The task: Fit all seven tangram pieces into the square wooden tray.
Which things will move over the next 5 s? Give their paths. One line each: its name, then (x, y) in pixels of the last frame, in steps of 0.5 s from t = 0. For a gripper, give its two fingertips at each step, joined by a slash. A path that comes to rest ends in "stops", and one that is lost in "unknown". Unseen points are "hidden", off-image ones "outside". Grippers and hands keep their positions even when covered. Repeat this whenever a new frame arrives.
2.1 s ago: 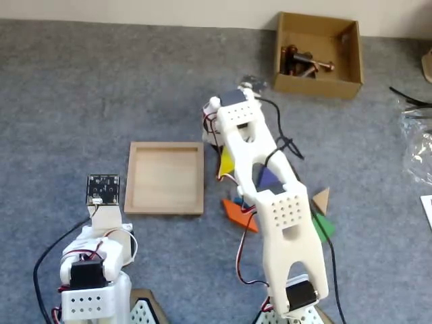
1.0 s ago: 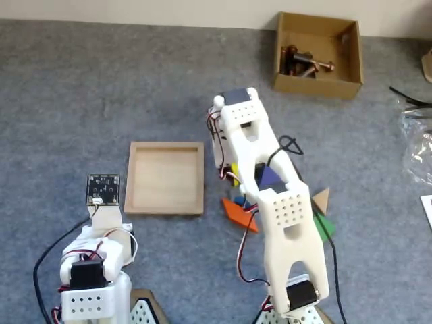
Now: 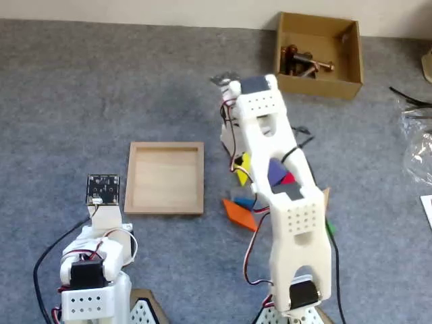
right gripper: (239, 162)/(263, 145) (240, 163)/(263, 145) (237, 161)/(262, 144) (234, 163)/(258, 148) (234, 166)/(258, 150) (234, 165)/(258, 148) (234, 164)/(259, 149) (234, 164)/(261, 152) (236, 164)/(265, 156) (237, 164)/(269, 161) (236, 162)/(268, 158)

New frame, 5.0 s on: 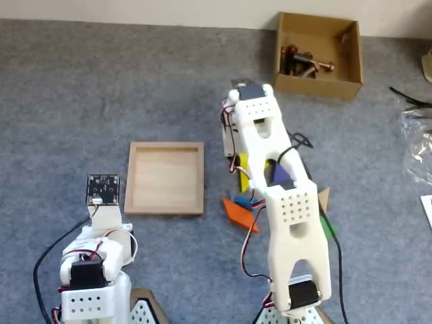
right gripper: (236, 162)/(268, 158) (237, 163)/(269, 160) (237, 164)/(270, 162) (237, 164)/(270, 163) (236, 164)/(268, 162) (232, 162)/(264, 161) (230, 163)/(261, 161) (236, 158)/(269, 160) (240, 163)/(277, 171) (231, 164)/(267, 173) (231, 166)/(265, 176)

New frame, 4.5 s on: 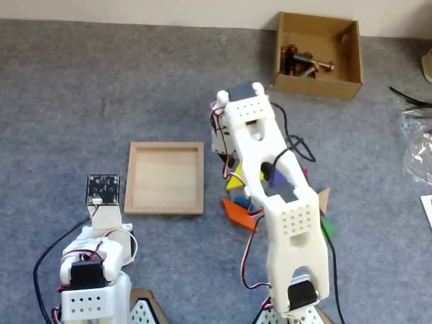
large yellow triangle: (246, 171) (246, 171) (246, 171) (250, 171) (251, 171) (250, 171) (249, 171) (247, 171) (242, 171) (243, 175) (251, 180)
right gripper: (231, 164)/(267, 173) (230, 167)/(265, 176) (231, 169)/(265, 178) (239, 165)/(271, 176) (238, 165)/(269, 180) (237, 166)/(269, 178) (236, 167)/(269, 176) (235, 167)/(267, 174) (229, 167)/(262, 170) (230, 172)/(258, 163) (238, 174)/(262, 161)

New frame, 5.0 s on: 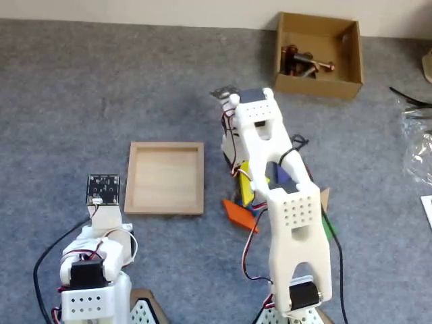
right gripper: (238, 174)/(262, 161) (238, 166)/(262, 152) (238, 157)/(262, 144) (237, 154)/(266, 150) (222, 159)/(251, 159) (229, 171)/(261, 171) (235, 175)/(267, 180) (237, 173)/(270, 183) stops

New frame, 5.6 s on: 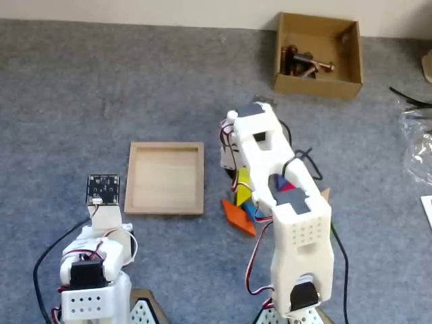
large yellow triangle: (249, 180) (250, 176) (252, 173) (255, 172) (256, 172) (256, 169) (244, 164) hidden hidden hidden hidden
right gripper: (236, 176)/(264, 181) (237, 176)/(259, 176) (239, 179)/(257, 171) (244, 184)/(259, 171) (245, 185)/(259, 171) (245, 182)/(257, 170) (235, 177)/(246, 166) (211, 179)/(222, 168) (185, 182)/(196, 171) (178, 185)/(188, 174) (183, 187)/(194, 176)

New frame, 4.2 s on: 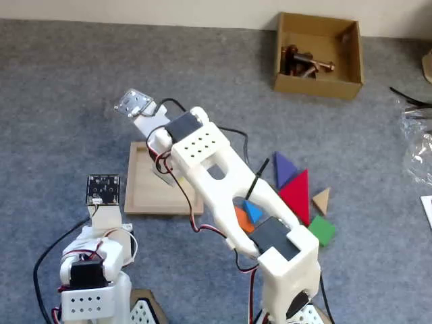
large yellow triangle: hidden hidden hidden (198, 172) (198, 173) (194, 178) (188, 184) (205, 183) (213, 181) (218, 180) (221, 180)
orange parallelogram: (239, 217) (239, 217) (239, 217) (239, 217) (239, 217) (239, 217) (239, 217) (239, 219) (240, 221) (242, 224) (244, 225)
square wooden tray: (165, 178) (165, 178) (165, 178) (165, 178) (165, 178) (165, 178) (166, 179) (176, 182) (183, 183) (188, 184) (192, 185)
right gripper: (174, 184)/(185, 173) (180, 186)/(191, 175) (185, 188)/(196, 176) (191, 190)/(202, 178) (192, 190)/(203, 179) (187, 194)/(199, 184) (181, 202)/(192, 191) (198, 199)/(210, 190) (207, 197)/(219, 188) (212, 196)/(223, 188) (215, 195)/(227, 187)

